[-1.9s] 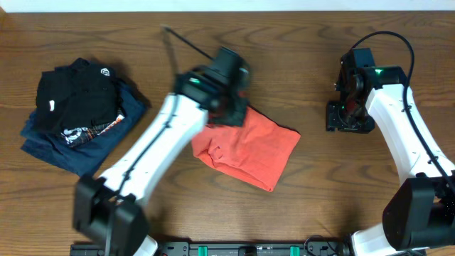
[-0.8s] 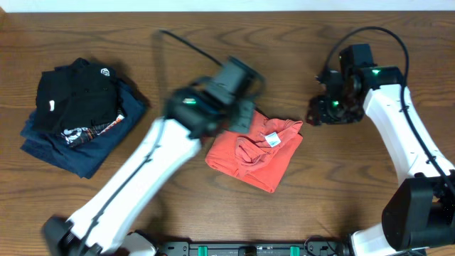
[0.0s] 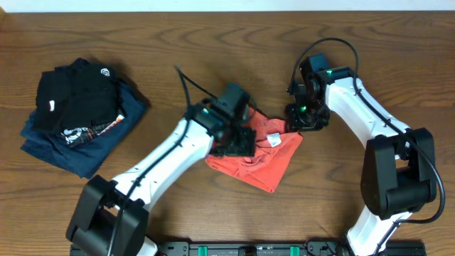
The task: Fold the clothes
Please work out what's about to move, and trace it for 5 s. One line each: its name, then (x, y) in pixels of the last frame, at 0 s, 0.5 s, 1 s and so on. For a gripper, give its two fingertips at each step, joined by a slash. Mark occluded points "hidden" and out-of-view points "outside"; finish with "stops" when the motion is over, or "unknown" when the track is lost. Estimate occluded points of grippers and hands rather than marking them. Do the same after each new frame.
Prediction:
red t-shirt: (253, 147) (253, 147) (253, 147) (253, 148) (255, 147) (276, 130) (274, 129) (267, 128) (258, 127) stops
robot's left gripper: (236, 151)/(257, 152) (261, 181)/(278, 186) (224, 130)/(246, 134) (207, 132)/(227, 133) (200, 161)/(219, 160) (207, 152)/(228, 150) (219, 97)/(242, 98) (217, 140)/(231, 141) (207, 146)/(233, 146) (206, 93)/(235, 94) (223, 104)/(247, 104)
robot's right gripper: (287, 130)/(298, 130) (310, 138)/(311, 138) (292, 135)/(296, 135) (262, 149)/(268, 148) (274, 170)/(280, 169) (303, 116)/(314, 116) (299, 136)/(311, 135) (296, 127)/(309, 127) (302, 115)/(319, 115) (309, 122)/(331, 120) (309, 127)/(331, 126)

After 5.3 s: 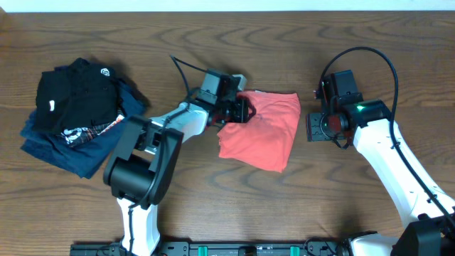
red t-shirt: (260, 129) (214, 117) (122, 84) (107, 90) (96, 95) (94, 95) stops
robot's left gripper: (250, 112)/(255, 112) (207, 90)/(208, 90) (104, 68)/(106, 67) (57, 79)/(59, 78) (27, 93)/(54, 69) (35, 51)/(67, 34) (84, 85)/(105, 68) (79, 78)/(101, 61) (144, 65)/(176, 63) (152, 115)/(190, 121) (122, 148)/(167, 158)
robot's right gripper: (309, 129)/(331, 127) (309, 129)/(331, 128) (310, 130)/(332, 129) (310, 132)/(332, 131) (310, 133)/(332, 132) (309, 130)/(332, 129) (309, 133)/(331, 132) (308, 133)/(332, 132) (292, 103)/(326, 102) (307, 100)/(344, 99) (323, 141)/(365, 139)

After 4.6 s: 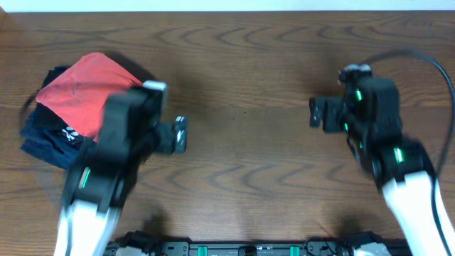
robot's left gripper: (145, 115)/(185, 122) (120, 154)/(165, 164) (124, 173)/(167, 182) (125, 178)/(167, 187) (125, 178)/(167, 188) (125, 178)/(167, 188) (125, 178)/(167, 188) (125, 178)/(167, 188) (123, 176)/(164, 181) (123, 147)/(162, 147) (121, 145)/(159, 144)
robot's right gripper: (312, 101)/(351, 100) (325, 151)/(366, 149) (329, 177)/(370, 174) (339, 173)/(381, 175) (336, 149)/(377, 148) (324, 144)/(363, 140) stops

